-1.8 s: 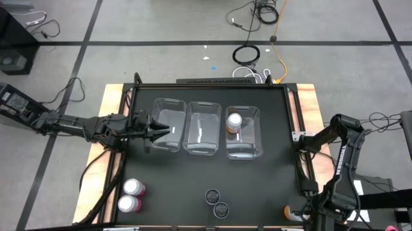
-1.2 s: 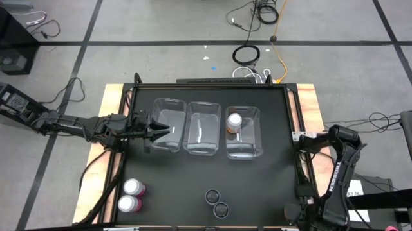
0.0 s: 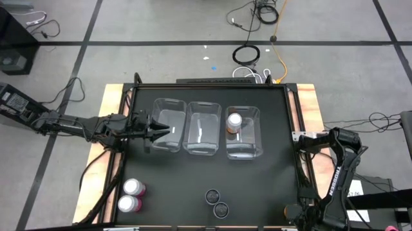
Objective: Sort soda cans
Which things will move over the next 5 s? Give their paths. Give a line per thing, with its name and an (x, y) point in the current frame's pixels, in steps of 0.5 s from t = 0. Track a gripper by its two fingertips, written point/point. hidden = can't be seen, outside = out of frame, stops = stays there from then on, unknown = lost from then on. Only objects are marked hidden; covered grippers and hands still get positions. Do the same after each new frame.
orange pill bottle with white cap: (294, 213) (292, 208) (288, 198) (277, 181) (264, 168) (253, 146) (243, 132) (237, 132) (235, 133) (233, 134) (238, 132)
robot's right gripper: (299, 220)/(299, 205) (299, 217)/(300, 202) (294, 201)/(297, 187) (281, 184)/(288, 172) (268, 169)/(275, 159) (258, 148)/(266, 139) (250, 134)/(259, 125) (247, 130)/(251, 119) (246, 130)/(248, 118) (244, 132)/(248, 121) (248, 133)/(253, 122)

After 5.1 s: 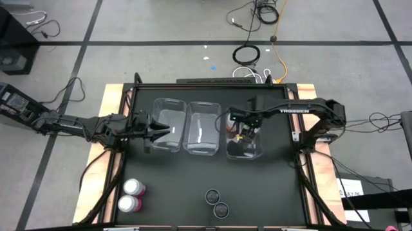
orange pill bottle with white cap: (241, 132) (244, 128) (244, 128) (244, 128) (244, 128) (244, 128) (246, 127) stops
robot's right gripper: (248, 133)/(253, 122) (247, 126)/(252, 116) (247, 128)/(252, 117) (246, 128)/(251, 116) (247, 128)/(253, 117) (247, 128)/(253, 117) (249, 129)/(256, 117) (249, 126)/(258, 113) (251, 120)/(263, 111) (252, 120)/(265, 110) (251, 131)/(261, 125)

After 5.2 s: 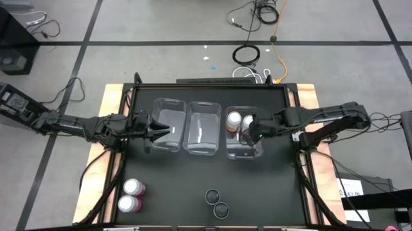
robot's right gripper: (250, 134)/(259, 129) (246, 138)/(253, 136) (246, 132)/(252, 130) (246, 131)/(251, 129) (241, 141)/(247, 140) (243, 138)/(248, 137) (244, 131)/(249, 130) (243, 134)/(248, 133) (249, 134)/(254, 132) (253, 150)/(257, 147) (254, 157)/(255, 157)

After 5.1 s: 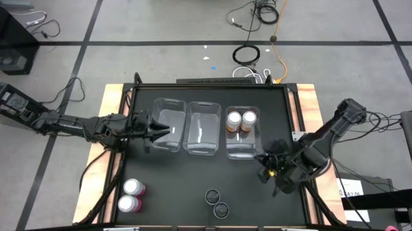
robot's left gripper: (170, 128)/(170, 132) (170, 130)/(170, 134) (170, 130)/(170, 134) (175, 131)/(176, 140) (179, 129)/(180, 140) (180, 129)/(180, 139) (180, 129)/(180, 138) (180, 129)/(180, 138) (180, 128)/(180, 137) (179, 124)/(180, 137) (181, 129)/(178, 141)
robot's right gripper: (254, 157)/(254, 157) (257, 160)/(257, 160) (258, 165)/(258, 165) (253, 167)/(253, 167) (251, 170)/(251, 170) stops

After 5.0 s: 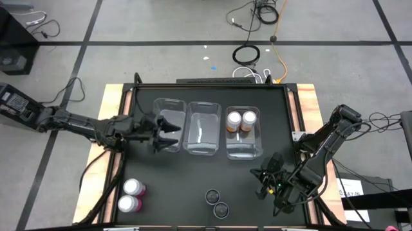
robot's left gripper: (181, 129)/(178, 141) (192, 142)/(188, 158) (201, 155)/(194, 170) (205, 154)/(199, 170) (199, 155)/(193, 174) (209, 177)/(199, 195) (215, 185)/(205, 202) (217, 188)/(207, 204) (219, 190)/(210, 205) stops
robot's right gripper: (250, 171)/(250, 171) (250, 171)/(250, 171) (249, 172)/(249, 172) (248, 174)/(248, 174) (247, 175)/(247, 175) (247, 175)/(247, 175) (247, 179)/(247, 179) stops

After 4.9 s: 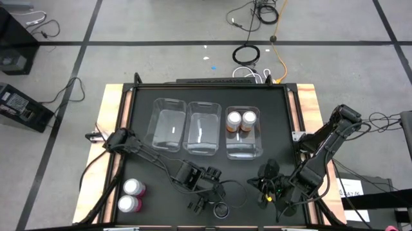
dark bottle with black cap: (213, 194) (212, 180) (199, 149) (187, 118) (181, 110) (176, 107) (185, 109) (194, 111) (198, 112) stops
robot's left gripper: (216, 190)/(210, 203) (212, 177)/(207, 191) (204, 139)/(204, 154) (187, 109)/(191, 122) (173, 94)/(177, 106) (173, 96)/(178, 108) (183, 95)/(187, 106) (194, 101)/(197, 112) stops

